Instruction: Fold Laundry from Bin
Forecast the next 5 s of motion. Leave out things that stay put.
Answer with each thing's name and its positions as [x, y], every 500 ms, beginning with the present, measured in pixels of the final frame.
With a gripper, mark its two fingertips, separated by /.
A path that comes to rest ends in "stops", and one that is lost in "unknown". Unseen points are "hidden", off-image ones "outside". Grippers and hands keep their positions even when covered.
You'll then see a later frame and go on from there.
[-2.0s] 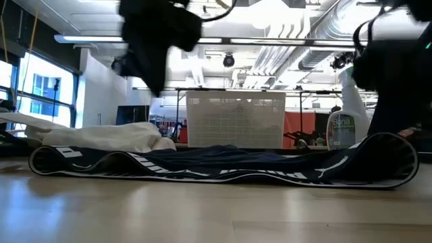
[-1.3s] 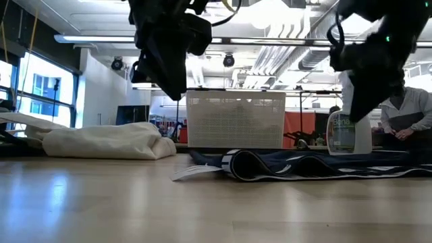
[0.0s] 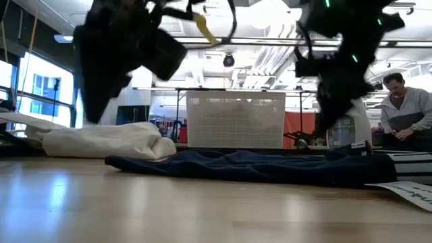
navy Puma boxer briefs: [280, 167] [280, 168] [280, 168] [276, 169] [251, 172] [231, 174] [243, 181] [244, 180] [245, 178] stops
robot's left gripper: [92, 127]/[93, 125] [194, 145]/[196, 144] [83, 114]/[83, 114] [184, 128]/[184, 128] [82, 184]/[82, 184] [87, 77]/[87, 77] [179, 109]/[182, 107] [188, 152]/[193, 151] [182, 161]/[186, 162] [177, 157]/[181, 159] [178, 127]/[182, 128]
robot's right gripper: [325, 145]/[325, 145] [335, 165]/[335, 165] [344, 168]/[344, 168] [337, 148]/[337, 148] [343, 185]/[343, 185] [356, 139]/[356, 139] [338, 115]/[339, 117] [308, 136]/[318, 145] [300, 138]/[301, 139] [325, 136]/[325, 136] [319, 134]/[324, 138]

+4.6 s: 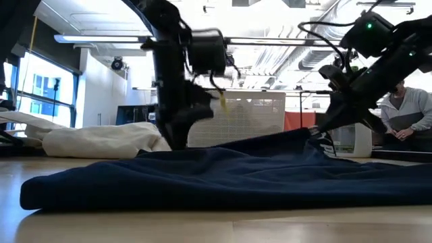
navy Puma boxer briefs: [246, 175] [246, 177] [246, 179] [254, 174] [263, 164] [267, 142] [270, 131] [287, 143] [287, 167] stops
robot's left gripper: [177, 153]/[181, 155] [178, 129]/[182, 130] [189, 142]/[193, 141] [187, 160]/[188, 160] [191, 134]/[191, 134] [198, 90]/[198, 90] [177, 66]/[177, 66] [173, 100]/[173, 100] [134, 103]/[128, 92] [157, 123]/[160, 116] [184, 171]/[189, 169]
robot's right gripper: [320, 132]/[320, 132] [329, 138]/[336, 143] [302, 111]/[306, 116] [306, 149]/[307, 151] [319, 132]/[319, 132] [338, 106]/[338, 106] [390, 98]/[390, 98] outside outside outside [348, 130]/[348, 134]

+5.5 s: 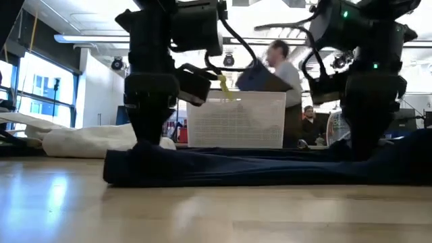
navy Puma boxer briefs: [283, 164] [280, 165] [276, 165] [274, 165] [271, 165] [262, 165] [266, 161] [323, 150] [321, 149] [318, 149] [312, 148]
robot's left gripper: [150, 163]/[150, 164] [172, 104]/[173, 98] [123, 172]/[121, 171] [161, 99]/[161, 97] [171, 104]/[171, 101] [198, 100]/[199, 98] [209, 87]/[211, 84] [210, 73]/[212, 70] [176, 50]/[177, 48] [174, 52]/[176, 50] [158, 29]/[159, 28]
robot's right gripper: [357, 168]/[357, 168] [342, 104]/[345, 113] [380, 170]/[382, 175] [349, 102]/[351, 111] [380, 154]/[401, 173] [348, 167]/[363, 181] [355, 165]/[356, 166] [351, 108]/[351, 108] [316, 105]/[316, 106] [315, 84]/[315, 84] [304, 82]/[304, 82]

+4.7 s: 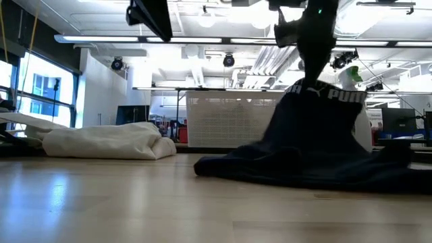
navy Puma boxer briefs: [317, 148] [308, 148] [299, 148] [292, 148] [292, 148] [292, 148] [279, 142] [259, 132] [215, 36] [233, 91] hidden
robot's left gripper: [170, 44]/[171, 42] [153, 21]/[153, 19] [152, 12]/[152, 11] [155, 12]/[155, 10] [164, 12]/[164, 10] [164, 12]/[165, 10] [163, 15]/[164, 12] [148, 7]/[150, 5] outside outside outside
robot's right gripper: [309, 86]/[309, 86] [295, 84]/[295, 84] [276, 130]/[277, 130] [278, 90]/[284, 99] [296, 122]/[301, 126] [293, 137]/[303, 144] [291, 159]/[297, 164] [261, 109]/[261, 110] [225, 23]/[225, 23] [241, 57]/[241, 57] [243, 89]/[244, 89]

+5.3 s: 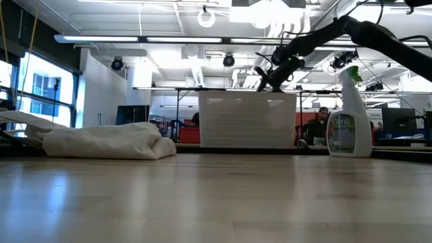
robot's left gripper: outside [150, 1]/[152, 0] [151, 1]/outside [149, 2]/[151, 1] [149, 3]/[151, 1] [152, 0]/outside outside outside [150, 26]/[150, 23] [132, 45]/[132, 42] [115, 36]/[114, 34]
robot's right gripper: [254, 96]/[256, 98] [262, 76]/[269, 82] [274, 27]/[277, 33] outside outside outside [343, 31]/[336, 44] [339, 45]/[334, 58] stops

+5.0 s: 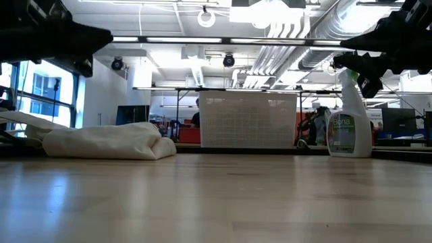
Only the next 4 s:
robot's left gripper: [115, 36]/[114, 34] [108, 55]/[105, 52] [108, 57]/[106, 55] stops
robot's right gripper: [339, 48]/[334, 60] [339, 48]/[334, 61] [339, 49]/[334, 61] [339, 49]/[334, 61] [345, 43]/[338, 55] [360, 49]/[348, 57] [352, 53]/[342, 60] [351, 56]/[341, 63] [351, 56]/[341, 63]

